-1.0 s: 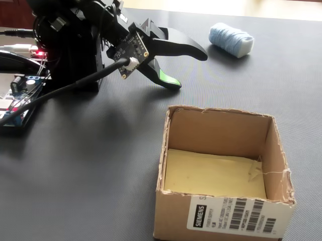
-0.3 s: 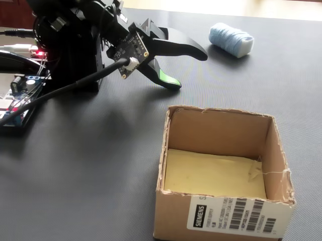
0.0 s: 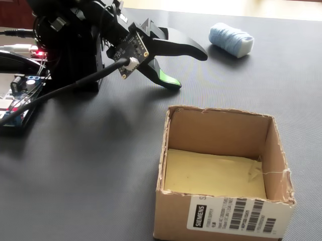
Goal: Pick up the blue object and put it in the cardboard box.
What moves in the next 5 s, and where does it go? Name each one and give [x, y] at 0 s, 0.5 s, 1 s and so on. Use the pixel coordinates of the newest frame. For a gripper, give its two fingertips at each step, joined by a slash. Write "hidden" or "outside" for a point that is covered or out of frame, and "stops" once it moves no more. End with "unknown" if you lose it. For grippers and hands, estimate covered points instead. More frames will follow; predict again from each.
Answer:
black gripper with green pads: [180, 87]/[205, 58] [180, 87]/[205, 58] [180, 87]/[205, 58] [180, 87]/[205, 58] [180, 86]/[205, 57] [179, 84]/[204, 54] [179, 81]/[203, 50] [183, 64]/[207, 34] [188, 44]/[212, 15] [194, 30]/[217, 3] [204, 41]/[227, 16]

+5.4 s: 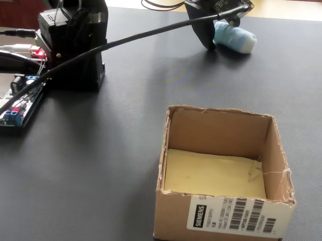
light blue yarn spool: [234, 37] [234, 39] [233, 36] [229, 30] [223, 24] [230, 36] [236, 49] [226, 112] [195, 179] stops
black gripper with green pads: [212, 49]/[235, 27] [216, 49]/[234, 31] [216, 45]/[232, 29] [213, 39]/[232, 21] [211, 35]/[233, 11] [219, 44]/[245, 24] [226, 53]/[257, 38] [229, 112]/[248, 108] [233, 113]/[260, 94] [234, 64]/[258, 25] [202, 75]/[226, 40]

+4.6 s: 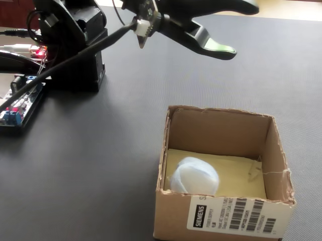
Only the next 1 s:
black gripper with green pads: [234, 54]/[257, 11] [194, 80]/[218, 48] [180, 87]/[206, 58]

